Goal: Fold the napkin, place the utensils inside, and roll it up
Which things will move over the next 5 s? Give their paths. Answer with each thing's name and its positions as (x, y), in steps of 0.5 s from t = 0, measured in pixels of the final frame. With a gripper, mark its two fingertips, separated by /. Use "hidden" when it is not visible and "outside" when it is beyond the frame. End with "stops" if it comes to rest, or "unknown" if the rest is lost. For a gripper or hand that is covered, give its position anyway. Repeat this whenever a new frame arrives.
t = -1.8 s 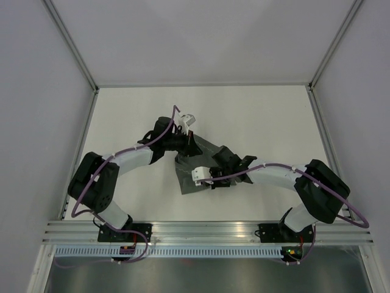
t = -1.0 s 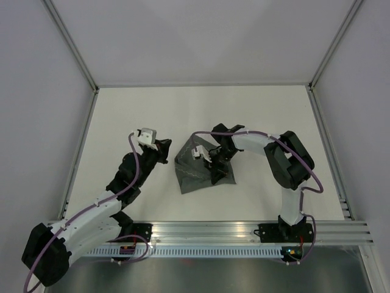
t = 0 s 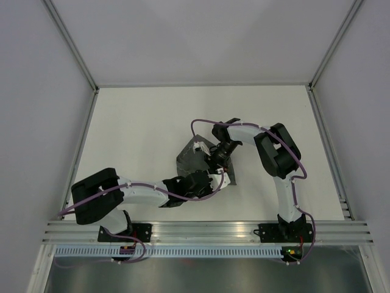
dark grey napkin: (202, 167) (203, 166) (204, 166) (206, 165) (208, 165) (210, 166) (210, 167) (210, 167) (209, 168) (206, 167) (204, 167)
robot's left gripper: (208, 177)/(211, 185) (208, 180)/(211, 188) (212, 182)/(212, 182) (215, 180)/(215, 180) (214, 179)/(214, 180) (217, 181)/(217, 181) (218, 183)/(218, 183) (218, 184)/(218, 184) (216, 184)/(217, 184) (213, 181)/(213, 181) (206, 172)/(209, 174)
robot's right gripper: (213, 182)/(213, 182) (213, 183)/(213, 182) (215, 183)/(215, 181) (219, 157)/(222, 151) (232, 145)/(237, 136) (229, 179)/(231, 167) (223, 188)/(223, 175) (219, 189)/(218, 180) (218, 186)/(217, 180) (215, 184)/(214, 180) (214, 184)/(214, 180)

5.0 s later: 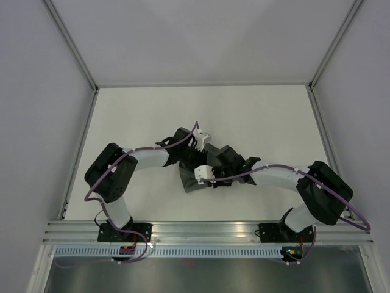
dark grey napkin: (204, 167) (204, 166) (205, 165) (205, 165) (206, 165) (207, 165) (208, 164) (213, 170) (215, 172) stops
robot's left gripper: (205, 171)/(208, 173) (178, 147)/(183, 148) (167, 141)/(178, 145) (195, 163)/(204, 174) (207, 174)/(212, 186) (212, 179)/(213, 180) (215, 178)/(215, 179) (220, 182)/(221, 184) (224, 186)/(224, 186) stops
robot's right gripper: (214, 184)/(214, 180) (214, 182)/(214, 179) (213, 180)/(213, 178) (213, 180)/(213, 178) (212, 180)/(213, 179) (213, 180)/(213, 178) (215, 176)/(215, 173) (226, 148)/(228, 142) (236, 175)/(237, 165) (230, 190)/(229, 179) (229, 191)/(228, 180)

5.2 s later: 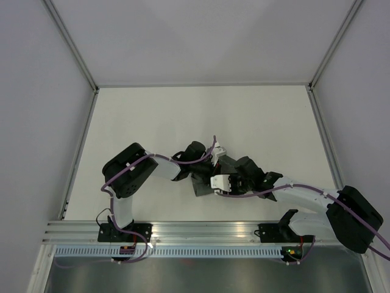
robot's left gripper: (224, 187)/(225, 187) (222, 186)/(223, 187) (215, 181)/(218, 184) (206, 164)/(210, 167) (188, 143)/(194, 145) (174, 118)/(183, 119) (166, 108)/(177, 109) (177, 126)/(186, 130) (194, 147)/(203, 155) (207, 175)/(213, 185) (214, 177)/(219, 188)
robot's right gripper: (228, 189)/(227, 181) (226, 186)/(226, 182) (223, 185)/(222, 181) stops

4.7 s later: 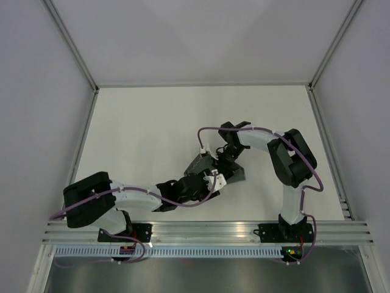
dark grey napkin: (212, 170) (213, 171) (215, 172) (217, 172) stops
robot's left gripper: (211, 178)/(216, 189) (217, 176)/(221, 187) (219, 177)/(223, 187) (223, 184)/(224, 185) (225, 184)/(225, 185) (224, 185)/(224, 186) (227, 186)/(227, 187) (227, 186)/(227, 186) (226, 184)/(227, 186) (220, 181)/(223, 184) (205, 173)/(210, 176)
robot's right gripper: (222, 183)/(221, 181) (222, 184)/(222, 182) (223, 186)/(223, 184) (225, 185)/(225, 182) (235, 157)/(237, 152) (243, 169)/(245, 160) (231, 188)/(230, 177) (228, 187)/(228, 180) (228, 185)/(228, 182) (225, 184)/(225, 181) (225, 181)/(225, 179)

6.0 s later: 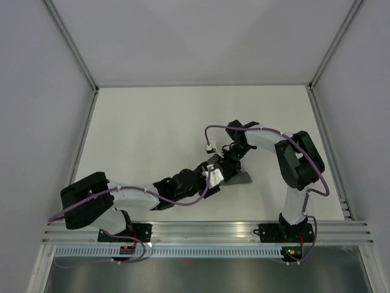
dark grey napkin: (220, 172) (220, 172) (221, 172) (222, 173) (225, 174) (229, 177) (229, 178) (228, 178) (227, 178) (225, 177) (222, 176)
robot's left gripper: (213, 170)/(220, 184) (220, 177)/(224, 191) (223, 177)/(226, 187) (225, 178)/(227, 183) (226, 178)/(228, 182) (230, 182)/(231, 185) (231, 181)/(231, 183) (230, 181)/(231, 182) (230, 181)/(231, 182) (226, 178)/(227, 180) (219, 176)/(223, 180)
robot's right gripper: (225, 179)/(225, 177) (225, 179)/(225, 177) (226, 179)/(226, 178) (227, 180)/(227, 178) (232, 169)/(233, 164) (247, 157)/(249, 150) (241, 181)/(242, 171) (238, 189)/(238, 178) (237, 183)/(237, 179) (234, 181)/(234, 178) (231, 180)/(231, 177)

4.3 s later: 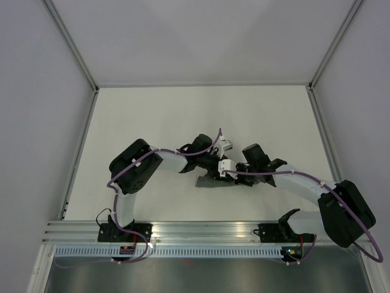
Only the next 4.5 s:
robot's left gripper: (229, 179)/(230, 181) (221, 177)/(224, 180) (209, 172)/(215, 176) (184, 152)/(196, 159) (208, 166)/(218, 184) (222, 172)/(227, 189) (225, 174)/(228, 185) (227, 179)/(228, 182) stops
robot's right gripper: (236, 182)/(236, 179) (231, 180)/(231, 178) (232, 179)/(232, 177) (232, 179)/(232, 177) (232, 179)/(232, 177) (232, 179)/(232, 177) (232, 179)/(232, 178) (234, 180)/(234, 178) (236, 172)/(236, 167) (242, 166)/(243, 158)

